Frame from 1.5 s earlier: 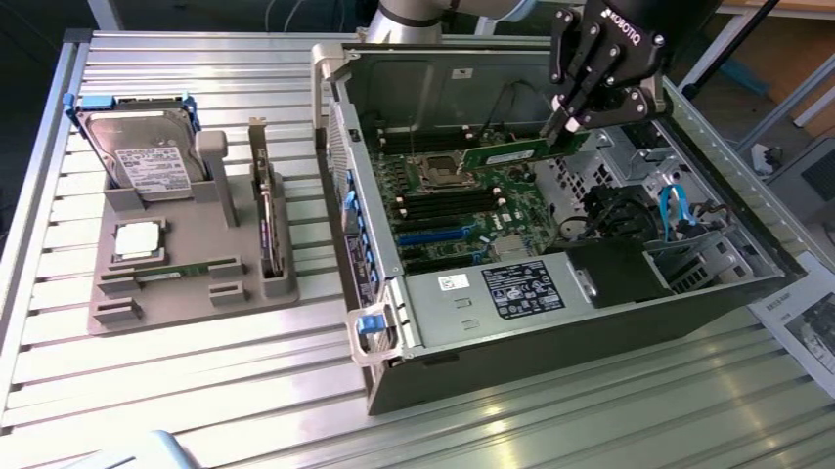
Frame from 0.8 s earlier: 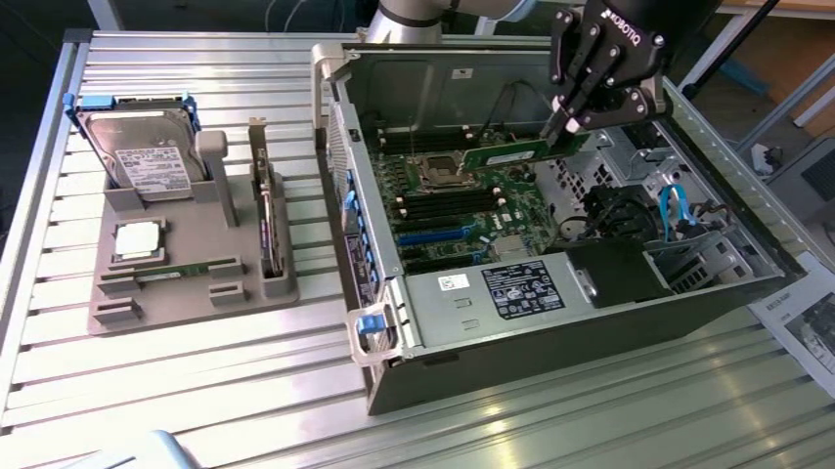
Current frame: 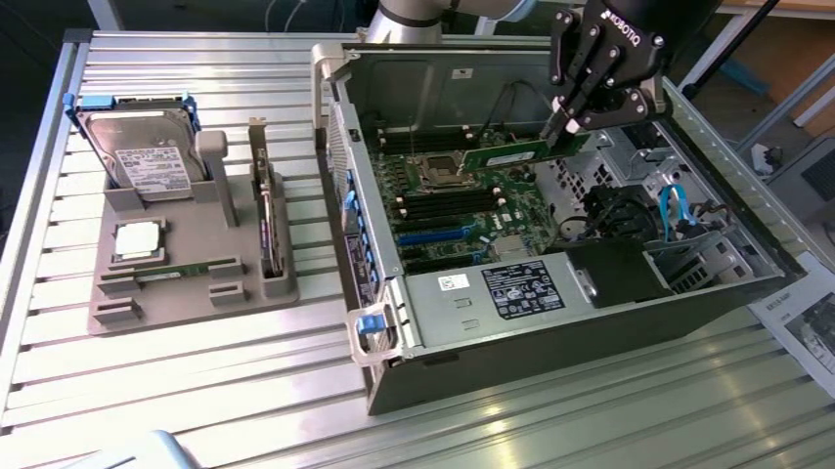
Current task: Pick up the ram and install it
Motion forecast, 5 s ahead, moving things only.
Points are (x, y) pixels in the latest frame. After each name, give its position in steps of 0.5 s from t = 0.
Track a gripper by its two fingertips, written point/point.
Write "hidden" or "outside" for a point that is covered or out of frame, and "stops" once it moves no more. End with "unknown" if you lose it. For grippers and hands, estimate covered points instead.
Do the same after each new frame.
green RAM stick: (524, 151) (524, 150) (523, 149) (522, 149) (518, 145) (514, 139) (512, 134) (509, 130) (506, 127) (503, 123) (501, 121)
black Robotiq gripper: (545, 146)/(543, 141) (545, 145)/(542, 140) (544, 144)/(541, 139) (543, 143)/(540, 138) (539, 139)/(536, 134) (535, 134)/(533, 128) (533, 129)/(530, 123) (530, 125)/(527, 120) (527, 122)/(524, 117) (524, 119)/(521, 114) (522, 117)/(519, 112)

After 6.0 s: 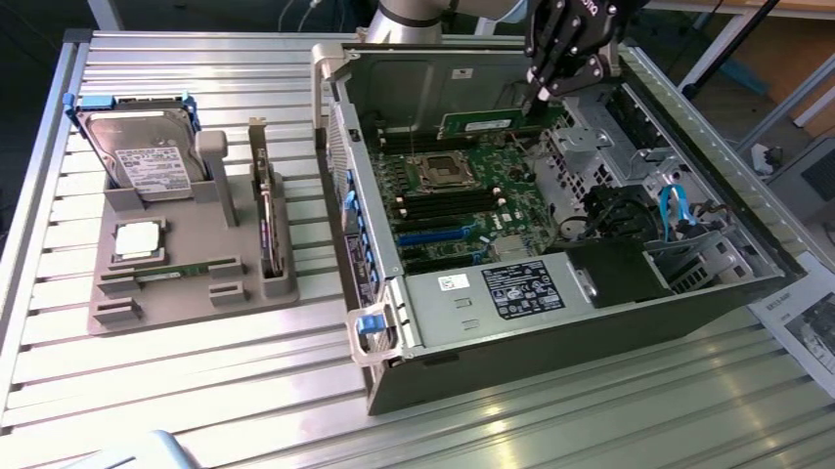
green RAM stick: (500, 120) (498, 116) (495, 112) (493, 109) (493, 109) (492, 108) (490, 106) stops
black Robotiq gripper: (521, 116)/(518, 111) (518, 112)/(516, 107) (516, 108)/(513, 103) (514, 106)/(511, 100) (514, 106)/(511, 100) (513, 104)/(511, 99) (512, 102)/(510, 97) stops

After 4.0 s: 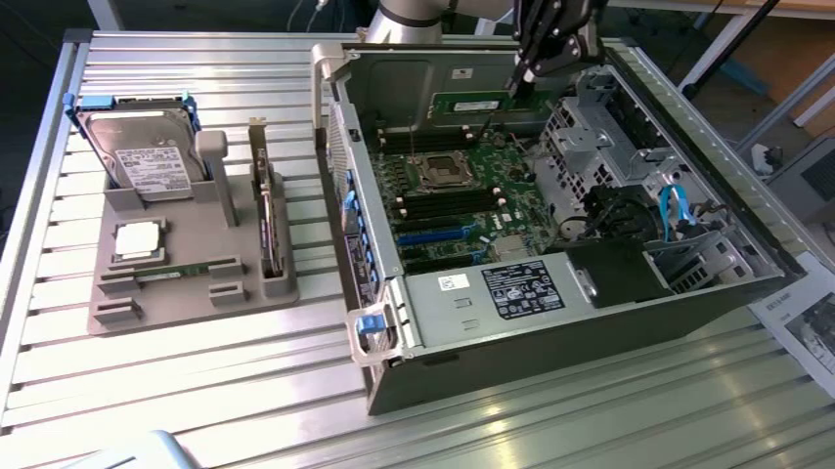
green RAM stick: (487, 102) (486, 104) (485, 107) (484, 110) (483, 113) (483, 113) (482, 114) (481, 118) stops
black Robotiq gripper: (509, 98)/(506, 92) (508, 100)/(505, 95) (506, 103)/(504, 98) (505, 106)/(502, 101) (504, 109)/(501, 104) (504, 109)/(501, 104) (503, 110)/(500, 105) (502, 114)/(499, 109) stops

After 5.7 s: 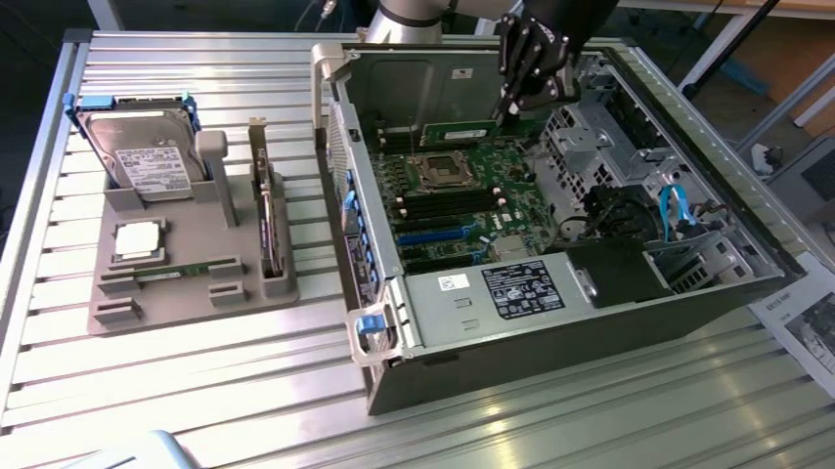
green RAM stick: (475, 130) (471, 141) (467, 150) (465, 156) (463, 162) (461, 167) (459, 172) (457, 177) stops
black Robotiq gripper: (496, 126)/(493, 121) (491, 137)/(488, 132) (487, 146)/(485, 141) (485, 152)/(482, 147) (483, 158)/(480, 153) (480, 163)/(478, 158) (478, 168)/(475, 163) (476, 173)/(473, 168) stops

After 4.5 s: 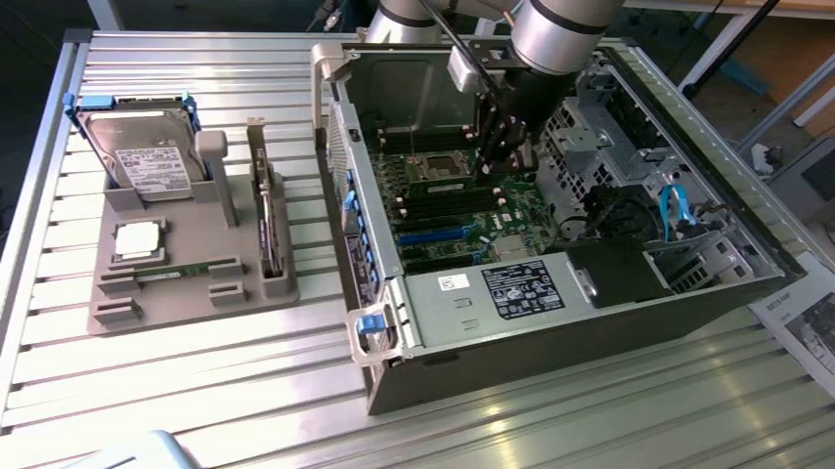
green RAM stick: (454, 184) (457, 184) (461, 184) (467, 182) (470, 182) (471, 184) (471, 185) (469, 188) (465, 189) (459, 189) (457, 190)
black Robotiq gripper: (472, 180)/(470, 175) (475, 180)/(472, 175) (479, 180)/(476, 175) (485, 179)/(483, 173) (489, 179)/(486, 173) (489, 180)/(487, 175) (489, 182)/(486, 176) (487, 184)/(485, 178) (483, 185)/(480, 180) (476, 185)/(474, 180) (474, 186)/(471, 181)

